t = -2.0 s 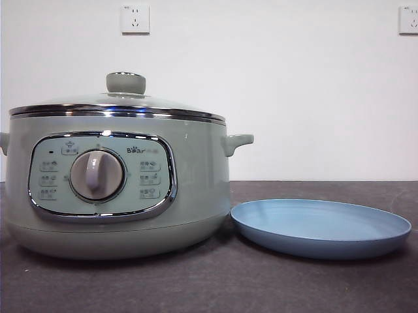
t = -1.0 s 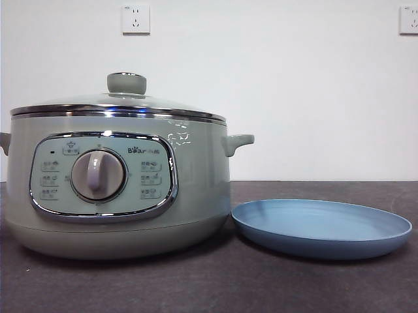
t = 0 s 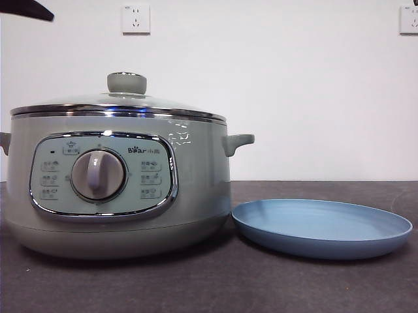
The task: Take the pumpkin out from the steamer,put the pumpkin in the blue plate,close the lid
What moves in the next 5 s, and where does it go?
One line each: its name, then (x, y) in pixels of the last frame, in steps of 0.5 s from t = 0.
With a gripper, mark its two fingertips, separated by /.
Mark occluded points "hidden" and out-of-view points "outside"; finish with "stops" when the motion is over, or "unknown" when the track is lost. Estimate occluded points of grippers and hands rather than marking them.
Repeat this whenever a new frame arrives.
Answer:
glass steamer lid with knob: (119, 103) (119, 103) (119, 103) (119, 103) (117, 98) (109, 59) (121, 0) hidden hidden (75, 0) (82, 1)
orange pumpkin: hidden hidden hidden hidden hidden hidden hidden hidden hidden (154, 108) (327, 30)
left gripper: (53, 18)/(75, 0) (97, 48)/(136, 26) (111, 92)/(152, 80) (112, 92)/(149, 83) (111, 82)/(141, 79) (99, 48)/(129, 50) outside outside outside outside outside
right gripper: outside outside outside outside outside (384, 0)/(382, 20) (275, 11)/(295, 44) (127, 63)/(184, 94) (99, 145)/(159, 154) (123, 99)/(169, 95) (292, 26)/(342, 19)

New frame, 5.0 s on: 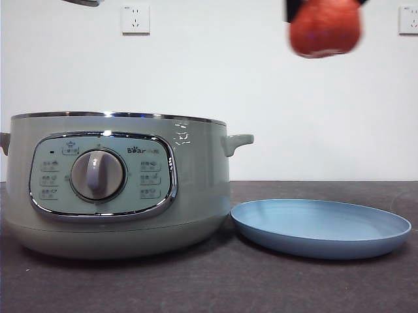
glass steamer lid with knob: (82, 1) (95, 0) (89, 2) (79, 11) (109, 72) (121, 97) (121, 101) (124, 102) stops
orange pumpkin: (325, 27) (371, 107) (334, 194) (326, 212) stops
left gripper: outside outside outside outside (116, 63)/(146, 67) (118, 77)/(147, 77) (116, 83)/(145, 82) (119, 86)/(148, 84) (126, 85)/(167, 82) outside outside
right gripper: (290, 22)/(340, 16) (332, 103)/(385, 90) (298, 191)/(351, 180) (283, 145)/(342, 149) (316, 53)/(378, 63) (330, 34)/(394, 44) (332, 34)/(396, 45) (338, 34)/(402, 44) (339, 34)/(404, 44) outside outside

